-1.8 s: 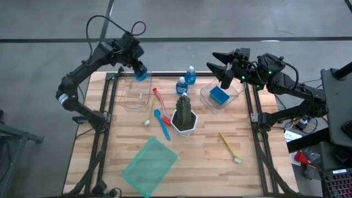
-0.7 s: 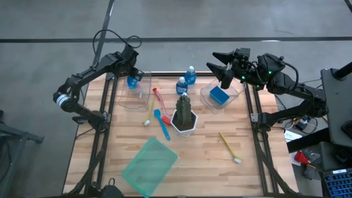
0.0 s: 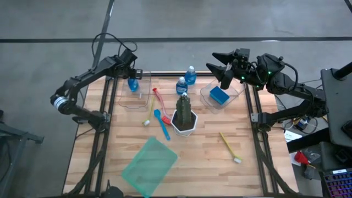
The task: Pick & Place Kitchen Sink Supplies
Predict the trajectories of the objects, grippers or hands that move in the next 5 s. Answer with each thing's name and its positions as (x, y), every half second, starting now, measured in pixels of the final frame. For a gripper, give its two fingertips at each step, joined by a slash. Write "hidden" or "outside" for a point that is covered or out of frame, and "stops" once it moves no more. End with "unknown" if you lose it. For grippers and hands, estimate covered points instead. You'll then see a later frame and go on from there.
blue dish soap bottle: (181, 86) (181, 86) (181, 86) (181, 86) (181, 86) (181, 86) (181, 86) (181, 86) (180, 85) (177, 84) (166, 75)
robot's left gripper: (127, 75)/(132, 76) (126, 76)/(132, 76) (129, 65)/(135, 66) (157, 54)/(158, 58) (171, 65)/(171, 70) (176, 68)/(177, 73) (180, 75)/(181, 80) (182, 77)/(182, 82) (182, 79)/(182, 82) (177, 74)/(179, 77) (164, 64)/(166, 66)

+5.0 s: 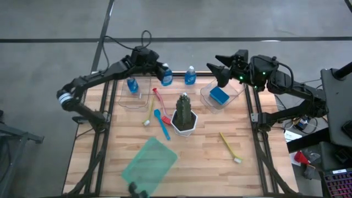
blue dish soap bottle: (166, 75) (140, 71) (140, 76) (140, 81) (141, 86) stops
robot's left gripper: (164, 64)/(166, 66) (138, 60)/(142, 61) (135, 67)/(139, 67) (135, 74)/(139, 74) (138, 77)/(142, 77) (139, 76)/(143, 76) (139, 77)/(144, 76) (139, 70)/(145, 70) (159, 62)/(163, 66) (170, 73)/(171, 76) (177, 82)/(179, 85)

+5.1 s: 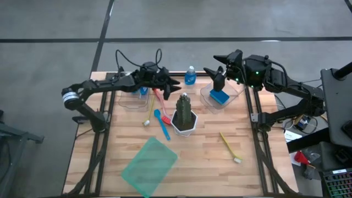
blue dish soap bottle: (184, 102) (184, 102) (184, 102) (184, 102) (184, 102) (184, 99) (177, 95) (161, 94) (145, 93) (133, 94) (130, 96)
robot's left gripper: (179, 82)/(180, 87) (182, 89)/(183, 93) (181, 92)/(182, 97) (183, 91)/(184, 97) (184, 91)/(185, 97) (184, 92)/(185, 95) (177, 82)/(179, 85) (147, 72)/(150, 74) (130, 75)/(134, 76) (127, 83)/(131, 84) (126, 85)/(129, 87)

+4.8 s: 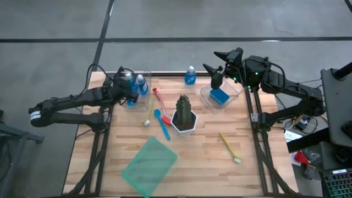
robot's left gripper: (126, 85)/(130, 86) (126, 86)/(130, 88) (124, 86)/(128, 88) (124, 86)/(130, 88) (127, 76)/(132, 78) (146, 60)/(152, 65) (166, 57)/(171, 64) (179, 63)/(182, 70) (188, 65)/(190, 72) (190, 66)/(191, 72) (191, 69)/(192, 72)

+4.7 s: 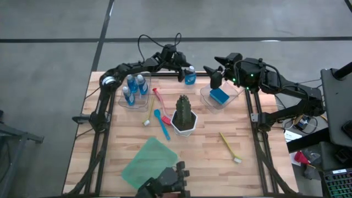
blue dish soap bottle: (190, 76) (189, 71) (188, 66) (176, 59) (155, 58) (143, 67) (140, 78) (138, 89) (137, 96) stops
robot's left gripper: (191, 67)/(192, 73) (191, 69)/(191, 72) (189, 59)/(190, 61) (173, 46)/(175, 48) (148, 43)/(152, 45) (136, 56)/(142, 57) (140, 75)/(145, 76) (135, 84)/(140, 84) (132, 87)/(136, 86) (132, 89)/(137, 89) (134, 89)/(139, 89)

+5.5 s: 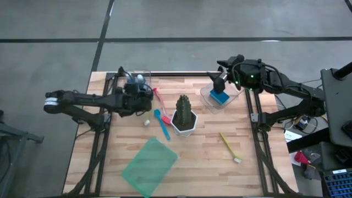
yellow dish brush: (230, 148) (230, 148) (230, 148) (230, 148) (230, 148) (230, 148) (230, 148) (227, 149) (216, 151) (201, 143) (186, 124)
robot's left gripper: (136, 83)/(143, 84) (136, 68)/(142, 69) (135, 57)/(141, 60) (136, 56)/(142, 61) (136, 55)/(142, 60) (137, 55)/(143, 60) (137, 55)/(143, 60) (137, 55)/(143, 59) (142, 60)/(147, 65) (148, 66)/(151, 72) (151, 74)/(152, 80)
robot's right gripper: (206, 73)/(216, 62) (208, 98)/(213, 87) (218, 126)/(225, 120) (226, 144)/(236, 138) (224, 151)/(233, 146) (227, 150)/(235, 145) (228, 150)/(234, 145) (225, 151)/(226, 150) (215, 155)/(215, 154) (199, 150)/(200, 149) (185, 130)/(185, 129)

